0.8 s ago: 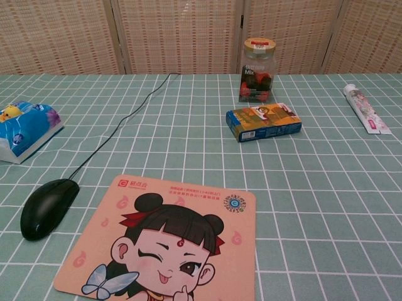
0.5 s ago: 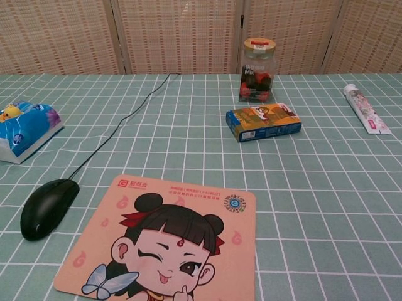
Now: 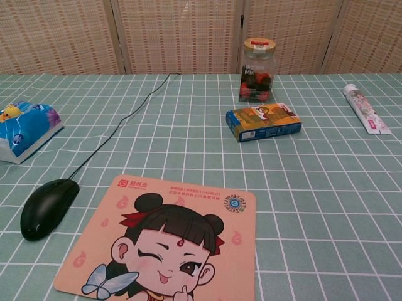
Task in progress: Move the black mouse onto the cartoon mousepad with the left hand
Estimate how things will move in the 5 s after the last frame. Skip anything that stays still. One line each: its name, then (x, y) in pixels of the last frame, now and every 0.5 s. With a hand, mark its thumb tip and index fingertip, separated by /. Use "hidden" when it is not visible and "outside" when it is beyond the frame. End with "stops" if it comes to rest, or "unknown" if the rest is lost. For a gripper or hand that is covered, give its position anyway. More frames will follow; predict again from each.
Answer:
left robot hand: outside outside (0, 172)/(41, 145) (0, 180)/(56, 157) (0, 193)/(68, 176) (8, 206)/(79, 192) (15, 208)/(81, 197) (20, 208)/(80, 198) (24, 210)/(75, 200) (27, 212)/(69, 205) (31, 213)/(70, 206)

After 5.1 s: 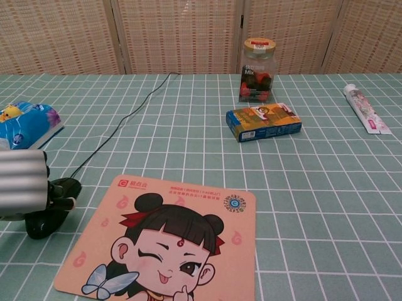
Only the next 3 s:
black wired mouse: (53, 207) (63, 211) (98, 214) (128, 220) (153, 226) (161, 230) (161, 230)
left robot hand: (32, 213)/(71, 206) (43, 215)/(79, 204) (77, 218)/(113, 208) (108, 223)/(147, 217) (134, 230)/(177, 226) (129, 240)/(205, 233) (102, 218)/(178, 187)

